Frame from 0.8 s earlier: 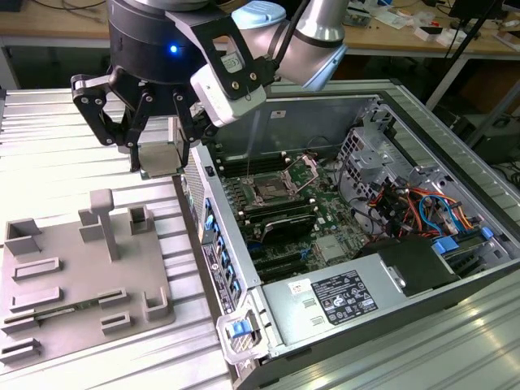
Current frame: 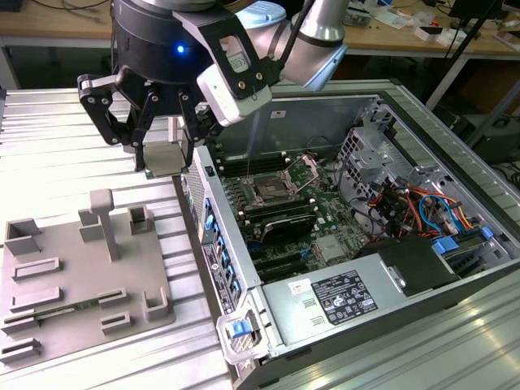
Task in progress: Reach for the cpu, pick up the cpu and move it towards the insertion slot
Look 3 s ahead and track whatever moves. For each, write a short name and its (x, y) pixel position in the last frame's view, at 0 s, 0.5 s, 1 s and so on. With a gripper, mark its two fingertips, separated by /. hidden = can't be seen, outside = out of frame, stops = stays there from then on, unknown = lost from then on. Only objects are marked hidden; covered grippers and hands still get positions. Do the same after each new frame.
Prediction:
square silver CPU chip: (164, 159) (171, 159) (178, 158) (186, 157) (195, 156) (203, 155) (211, 154)
gripper: (184, 161)/(143, 166) (189, 160)/(149, 165) (197, 159)/(157, 164) (205, 158)/(166, 163) (213, 157)/(175, 162) (219, 156)/(182, 161) (227, 155)/(190, 160)

